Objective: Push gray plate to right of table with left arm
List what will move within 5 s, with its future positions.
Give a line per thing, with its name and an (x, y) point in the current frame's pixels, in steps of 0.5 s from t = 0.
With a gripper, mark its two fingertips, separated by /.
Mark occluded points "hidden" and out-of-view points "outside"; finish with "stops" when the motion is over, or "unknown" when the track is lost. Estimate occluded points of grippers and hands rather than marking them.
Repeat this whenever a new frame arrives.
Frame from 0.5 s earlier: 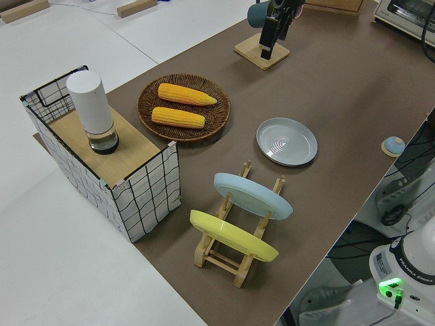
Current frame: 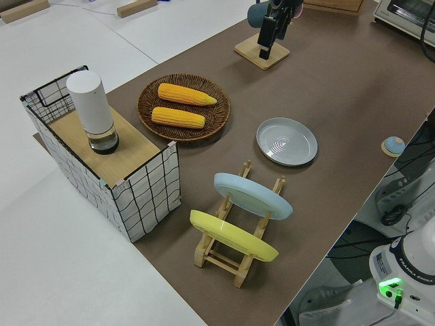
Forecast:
black robot gripper: (264, 58)/(268, 50) (264, 60)/(269, 51) (265, 62)/(270, 52) (260, 90)/(265, 80) (256, 117)/(262, 106) (261, 135)/(267, 124) (266, 152)/(272, 142) (270, 165)/(276, 155) (271, 167)/(276, 159) (272, 170)/(275, 163) (272, 169)/(275, 164)

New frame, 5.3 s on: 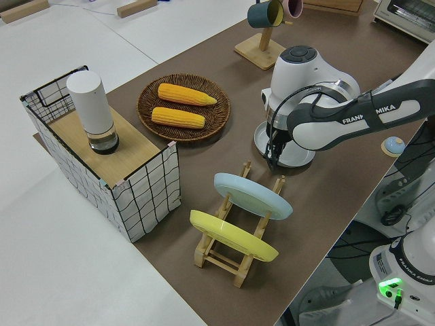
gray plate: (285, 143) (290, 135) (302, 118) (314, 101) (326, 84) (337, 74) (346, 67) (349, 65) (352, 63) stops
black robot gripper: (273, 169)/(275, 164) (280, 158)/(282, 154) (295, 139)/(297, 135) (311, 120)/(313, 116) (326, 102)/(328, 99) (339, 92)/(341, 89) (349, 85)/(351, 81) (352, 84)/(355, 79) (356, 83)/(358, 76) (348, 76)/(352, 69) (339, 69)/(344, 61)

